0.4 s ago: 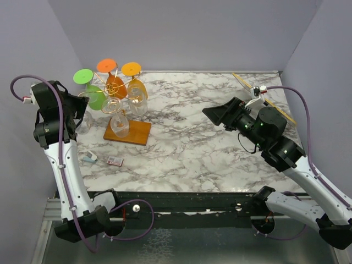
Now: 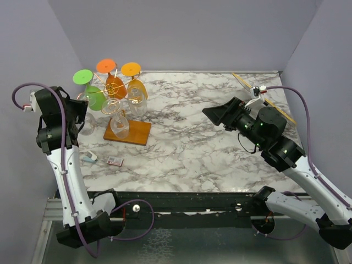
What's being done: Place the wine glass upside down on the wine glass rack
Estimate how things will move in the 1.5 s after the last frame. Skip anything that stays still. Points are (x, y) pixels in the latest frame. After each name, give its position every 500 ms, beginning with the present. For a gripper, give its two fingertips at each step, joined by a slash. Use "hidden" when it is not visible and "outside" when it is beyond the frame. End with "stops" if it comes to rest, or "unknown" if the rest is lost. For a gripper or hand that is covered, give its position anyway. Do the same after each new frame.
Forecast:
clear wine glass: (86, 117) (94, 112) (94, 111) (91, 113)
robot's left gripper: (87, 103)/(88, 102) (85, 116)/(90, 99) (80, 117)/(92, 98) (65, 115)/(82, 95)

